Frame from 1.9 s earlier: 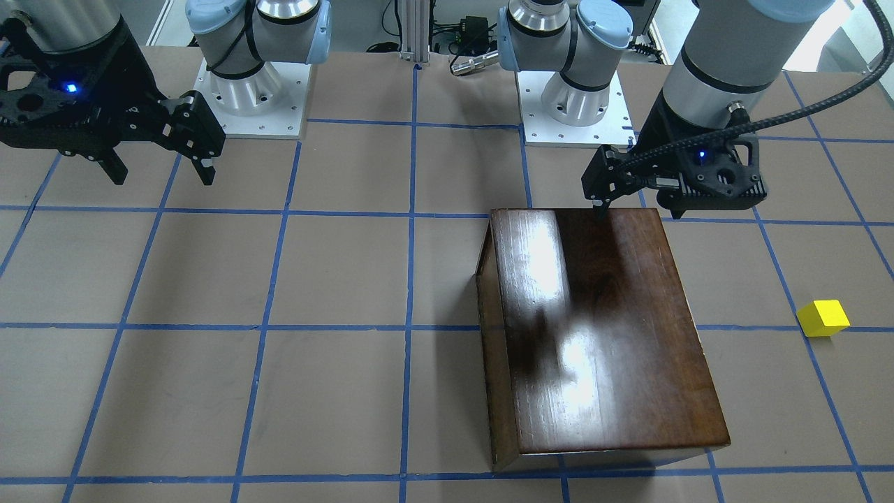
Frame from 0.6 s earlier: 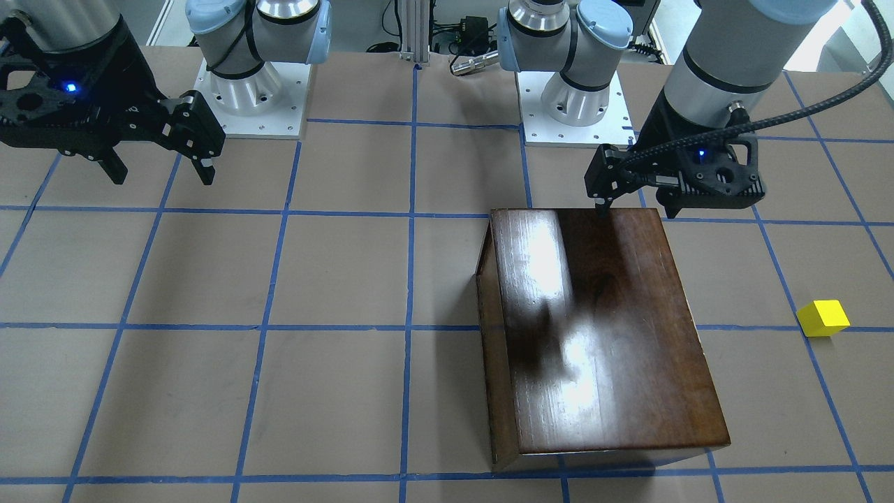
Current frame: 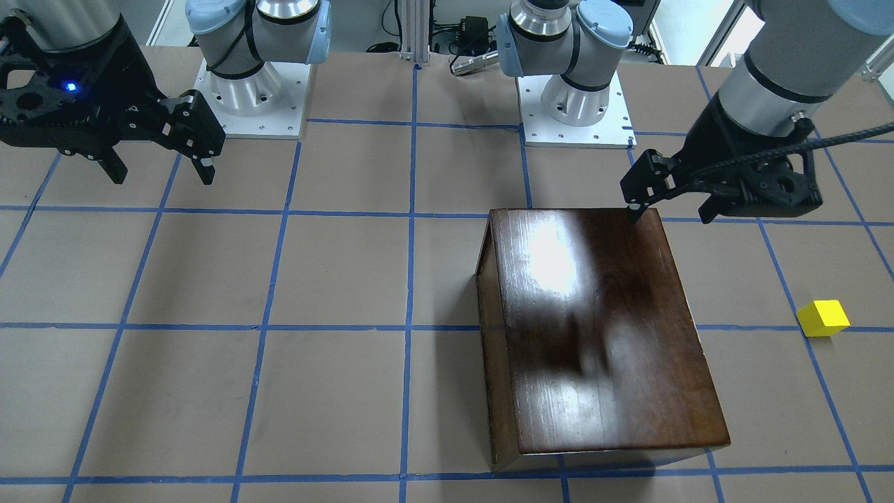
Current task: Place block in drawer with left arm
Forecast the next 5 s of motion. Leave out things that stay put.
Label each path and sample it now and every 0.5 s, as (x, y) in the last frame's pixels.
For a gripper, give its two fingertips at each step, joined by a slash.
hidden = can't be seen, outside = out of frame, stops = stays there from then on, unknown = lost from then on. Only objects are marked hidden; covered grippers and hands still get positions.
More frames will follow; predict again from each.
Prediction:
robot's left gripper: (697, 219)/(631, 218) (742, 230)/(685, 229) (750, 276)/(704, 270) (755, 299)/(715, 291) (736, 312)/(698, 305) (718, 315)/(678, 308) (721, 323)/(680, 313) (721, 325)/(680, 315) (715, 328)/(676, 318) stops

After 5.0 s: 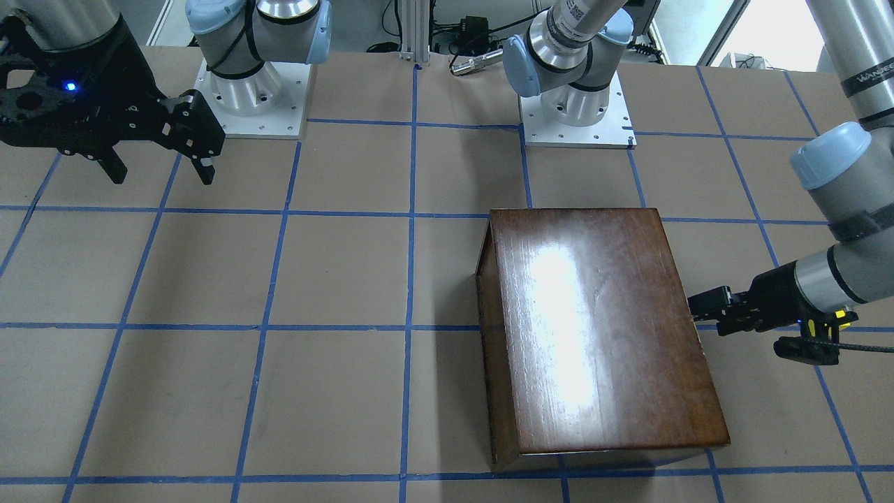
wooden drawer with pale interior: (606, 333) (611, 333) (623, 332) (638, 332) (652, 331) (664, 331) (669, 331) (675, 331) stops
robot's left gripper: (714, 330)/(675, 321) (723, 328)/(683, 320) (735, 326)/(695, 319) (749, 322)/(710, 317) (763, 318)/(726, 314) (773, 315)/(737, 312) (781, 316)/(745, 313) (785, 315)/(750, 313) (792, 315)/(757, 314) (802, 313)/(766, 311) (823, 295)/(783, 292)

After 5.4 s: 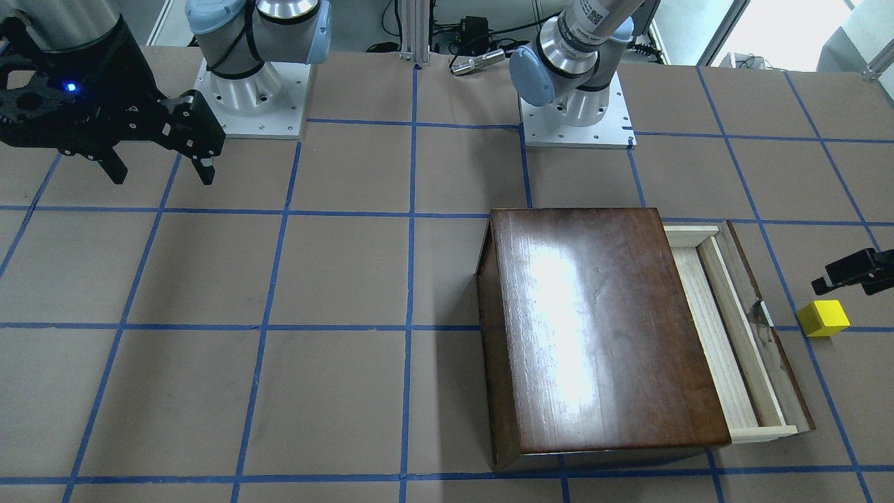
yellow block: (823, 317) (823, 317) (823, 317) (823, 317) (823, 317) (823, 317) (823, 317) (822, 315) (821, 312) (844, 309) (866, 302)
robot's left gripper: (860, 290)/(814, 290) (888, 308)/(834, 294) (885, 325)/(837, 291) (876, 343)/(842, 296) (849, 343)/(827, 297) (845, 338)/(825, 292) (835, 335)/(816, 290) (828, 337)/(808, 293) (822, 331)/(809, 302) (837, 327)/(824, 302) (873, 322)/(857, 295)

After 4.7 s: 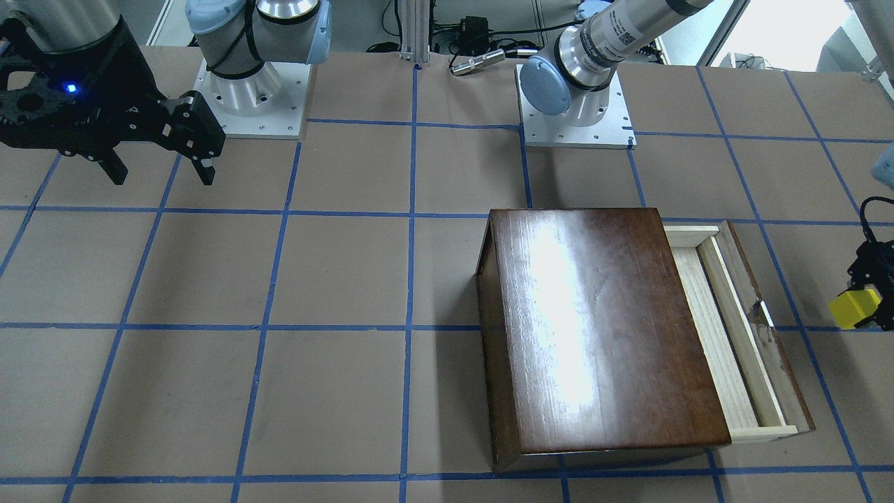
yellow block: (854, 307) (864, 299) (825, 293) (777, 293) (740, 297) (730, 298) (720, 300) (713, 301) (711, 304) stops
robot's left gripper: (855, 326)/(841, 300) (873, 318)/(857, 290) (840, 310)/(825, 279) (771, 316)/(762, 283) (738, 318)/(731, 286) (730, 322)/(721, 290) (719, 321)/(710, 289) (709, 321)/(700, 290) (703, 324)/(692, 293) (714, 333)/(696, 288) (749, 318)/(715, 263)

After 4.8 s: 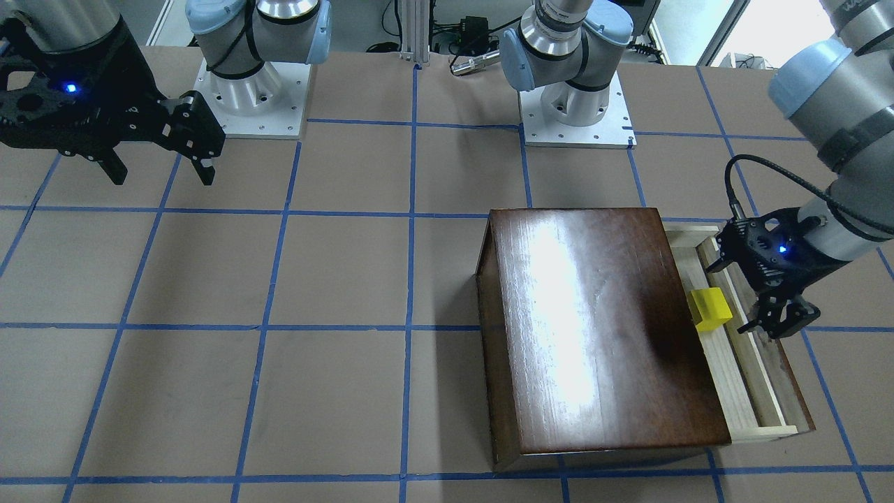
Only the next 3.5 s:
robot's left gripper: (738, 329)/(710, 274) (736, 294)/(691, 240) (676, 258)/(622, 212) (642, 234)/(580, 202) (647, 220)/(579, 202) (651, 210)/(583, 204) stops

